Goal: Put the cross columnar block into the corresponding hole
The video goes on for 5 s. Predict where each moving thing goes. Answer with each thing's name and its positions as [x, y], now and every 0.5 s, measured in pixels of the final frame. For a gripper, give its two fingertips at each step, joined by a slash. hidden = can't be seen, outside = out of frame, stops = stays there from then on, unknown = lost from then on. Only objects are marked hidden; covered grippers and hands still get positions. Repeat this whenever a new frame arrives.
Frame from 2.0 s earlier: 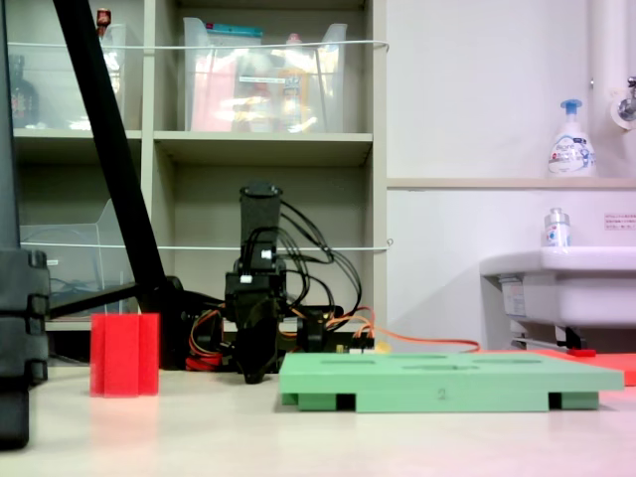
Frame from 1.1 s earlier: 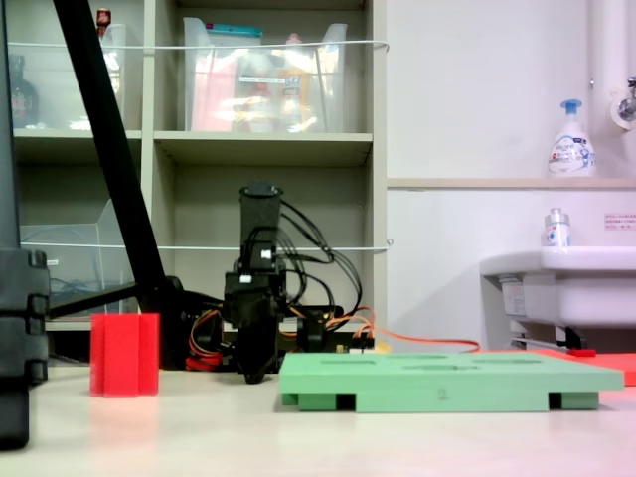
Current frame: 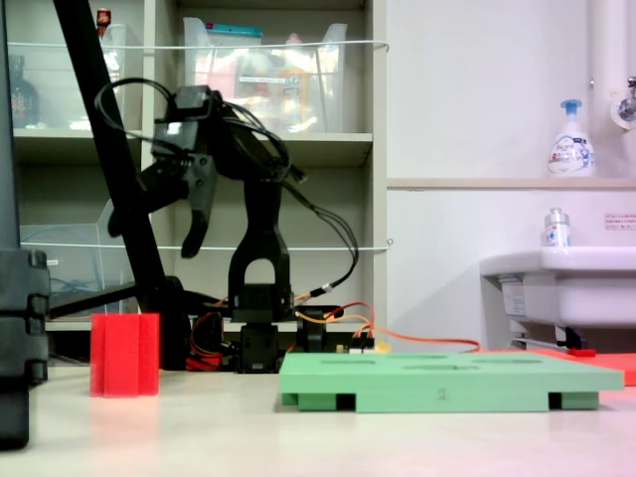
red cross-shaped block: [124, 355] [124, 355] [124, 355] [124, 355] [127, 351] [125, 337] [217, 273] [323, 299] [410, 301] [434, 313] [439, 324]
black robot gripper: [112, 235]/[187, 255] [62, 249]/[170, 309] [58, 295]/[173, 346] [48, 317]/[167, 356] [84, 331]/[167, 340] [97, 316]/[174, 331] [189, 254]/[265, 265] [290, 285]/[367, 288] [372, 293]/[454, 284] [393, 306]/[476, 295] [396, 322]/[481, 314]

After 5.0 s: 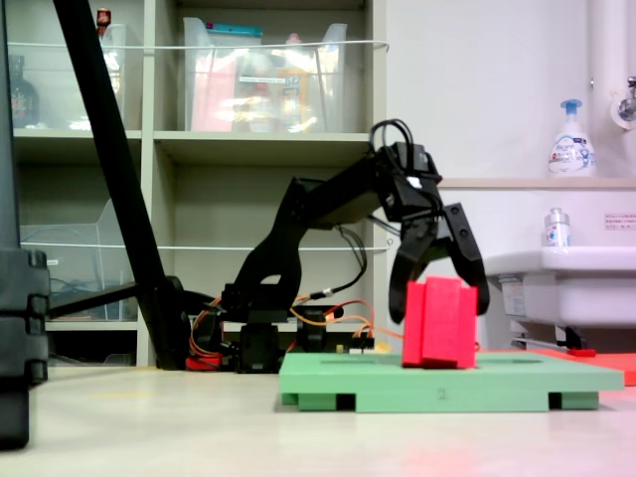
red cross-shaped block: [439, 324] [442, 323] [444, 322] [434, 315] [426, 317] [429, 321] [434, 313] [438, 289] [436, 316] [442, 324] [444, 340]
black robot gripper: [396, 322]/[481, 314] [399, 321]/[483, 313] [401, 319]/[486, 312] [392, 308]/[476, 302] [384, 302]/[469, 295] [388, 300]/[473, 295] [393, 290]/[478, 287] [396, 269]/[481, 263] [396, 292]/[481, 290] [402, 299]/[488, 294] [402, 314]/[491, 312]

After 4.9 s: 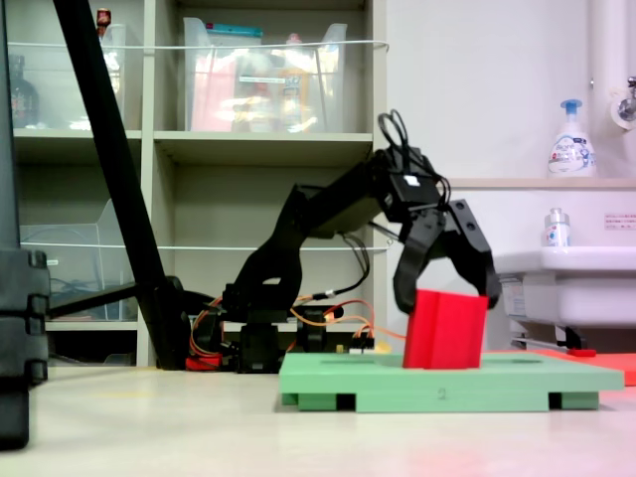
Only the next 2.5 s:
red cross-shaped block: [444, 337] [444, 352] [443, 358] stops
black robot gripper: [406, 312]/[491, 307] [385, 324]/[489, 331] [353, 201]/[462, 230] outside [258, 370]/[264, 370] [259, 379]/[264, 379]

